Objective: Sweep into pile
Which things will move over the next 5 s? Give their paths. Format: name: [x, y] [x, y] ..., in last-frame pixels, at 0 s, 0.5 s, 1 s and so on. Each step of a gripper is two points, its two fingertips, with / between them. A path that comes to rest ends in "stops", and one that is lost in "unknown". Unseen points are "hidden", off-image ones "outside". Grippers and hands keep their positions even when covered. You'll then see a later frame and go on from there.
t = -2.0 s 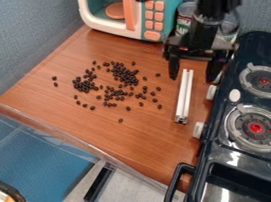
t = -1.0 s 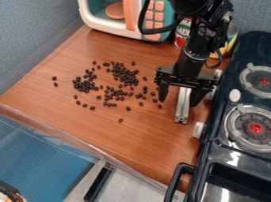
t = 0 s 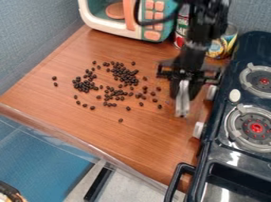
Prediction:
silver metal bar: [184, 89] [176, 95] [168, 101] [154, 100] [137, 93] [117, 88] [91, 82] [101, 68] [135, 62] [163, 73] [164, 76]
black beans: [113, 84] [113, 84] [113, 84] [110, 83] [106, 82] [101, 81] [93, 80] stops
black robot gripper: [173, 98]/[191, 100] [165, 103]/[182, 106] [157, 107]/[174, 112] [143, 106]/[160, 110] [126, 100]/[143, 103] [107, 94]/[124, 96] [82, 88]/[99, 89] [94, 75]/[111, 75] [128, 70]/[146, 70] [155, 81]/[172, 80] [156, 85]/[174, 83]

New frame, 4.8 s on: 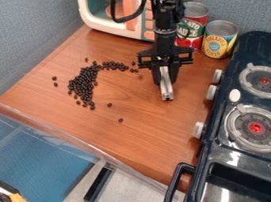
silver metal bar: [164, 76] [164, 76] [140, 67] [110, 67] [105, 62] [134, 61] [183, 105] [154, 103] [140, 108] [126, 110] [113, 100]
black robot gripper: [156, 85]/[174, 83] [156, 84]/[174, 82] [134, 76]/[149, 73] [105, 76]/[120, 72] [100, 72]/[116, 67] [127, 70]/[145, 67] [172, 111]/[191, 116] [144, 109]/[161, 114] [129, 113]/[146, 119] [115, 115]/[131, 121] [102, 105]/[118, 110]

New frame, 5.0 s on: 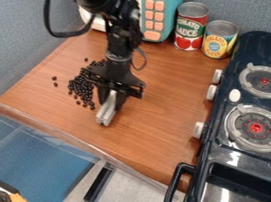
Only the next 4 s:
silver metal bar: [113, 100] [97, 90] [103, 92] [109, 94] [116, 96] [97, 89] [91, 84] [106, 82] [115, 81]
black beans: [89, 81] [88, 81] [88, 81] [88, 81] [88, 81] [82, 80] [78, 79] stops
black robot gripper: [102, 105]/[118, 110] [86, 94]/[102, 100] [93, 96]/[108, 102] [99, 98]/[114, 104] [105, 100]/[120, 105] [86, 92]/[101, 98] [81, 86]/[96, 93] [96, 85]/[111, 91] [105, 84]/[120, 90]

